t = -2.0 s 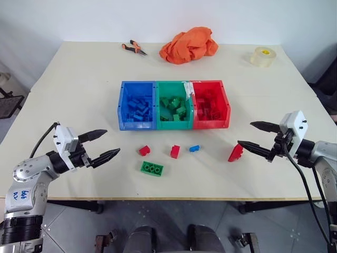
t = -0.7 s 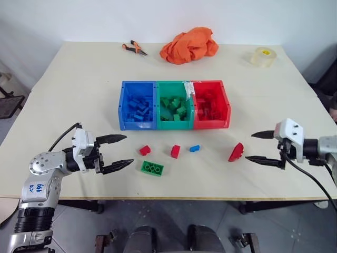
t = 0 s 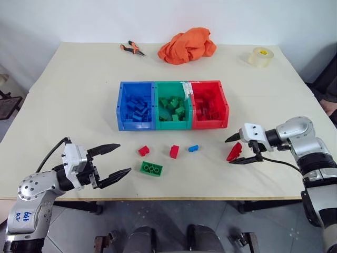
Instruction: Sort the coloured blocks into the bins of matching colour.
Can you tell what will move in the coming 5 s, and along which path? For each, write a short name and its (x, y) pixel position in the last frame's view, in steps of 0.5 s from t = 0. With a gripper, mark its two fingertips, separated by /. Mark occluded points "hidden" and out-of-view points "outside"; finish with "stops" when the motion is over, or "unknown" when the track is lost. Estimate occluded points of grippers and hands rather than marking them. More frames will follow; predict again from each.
large red curved block: (235, 152) (232, 135) (209, 94) (205, 106) (205, 106) (205, 106) (205, 106) hidden (205, 106) hidden (205, 106)
small blue block: (194, 149) (194, 149) (194, 149) (194, 149) (194, 149) (194, 149) (191, 128) (157, 101) (134, 102) (134, 105) (134, 105)
left gripper: (121, 145)/(132, 168) (122, 139)/(133, 163) (127, 134)/(138, 158) (128, 132)/(138, 155) (124, 130)/(133, 154) (126, 138)/(136, 162) (122, 136)/(133, 160) (122, 134)/(134, 158) (119, 134)/(131, 158) (112, 135)/(123, 158) (110, 136)/(121, 159)
right gripper: (224, 142)/(229, 162) (226, 131)/(224, 140) (211, 82)/(204, 94) (217, 104)/(211, 128) (229, 138)/(224, 159) (191, 140)/(188, 158) (189, 123)/(186, 132) (156, 95)/(152, 104) (140, 87)/(132, 102) (175, 108)/(169, 131) (201, 144)/(200, 166)

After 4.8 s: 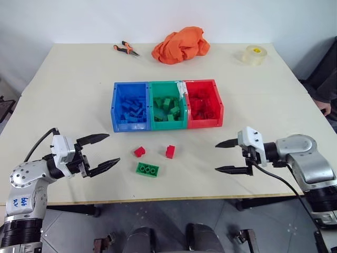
red rectangular block: (174, 152) (174, 152) (185, 133) (196, 115) (210, 102) (210, 102) (210, 102) (210, 102) (210, 102) hidden (210, 102)
green rectangular block: (151, 169) (151, 169) (151, 169) (151, 169) (151, 169) (151, 169) (151, 169) (150, 165) (157, 136) (164, 109) (168, 110)
left gripper: (110, 135)/(121, 158) (111, 137)/(121, 161) (114, 135)/(123, 159) (116, 133)/(126, 157) (118, 131)/(128, 155) (115, 137)/(124, 162) (111, 143)/(120, 169) (109, 145)/(118, 171) (110, 142)/(121, 168) (114, 137)/(124, 162) (103, 145)/(116, 167)
right gripper: (215, 147)/(215, 169) (181, 139)/(178, 161) (192, 119)/(185, 140) (204, 100)/(193, 119) (212, 87)/(199, 106) (196, 123)/(192, 145) (177, 154)/(178, 178) (154, 156)/(154, 176) (163, 131)/(159, 142) (178, 87)/(168, 105) (196, 124)/(194, 148)

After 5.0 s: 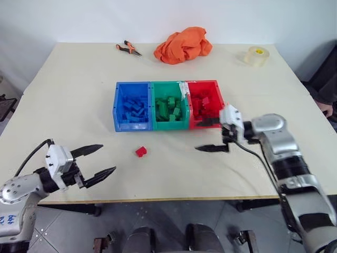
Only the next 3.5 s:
small red square block: (143, 151) (143, 151) (144, 151) (146, 147) (160, 128) (197, 105) (210, 105) (210, 111)
left gripper: (103, 145)/(116, 167) (117, 144)/(130, 163) (134, 143)/(145, 159) (148, 140)/(154, 152) (162, 124)/(165, 132) (198, 98)/(204, 107) (205, 85)/(211, 99) (152, 105)/(158, 122)
right gripper: (196, 124)/(194, 148) (202, 124)/(201, 148) (210, 124)/(208, 149) (217, 124)/(213, 148) (221, 123)/(215, 147) (228, 126)/(219, 149) (232, 124)/(222, 147) (232, 121)/(225, 143)

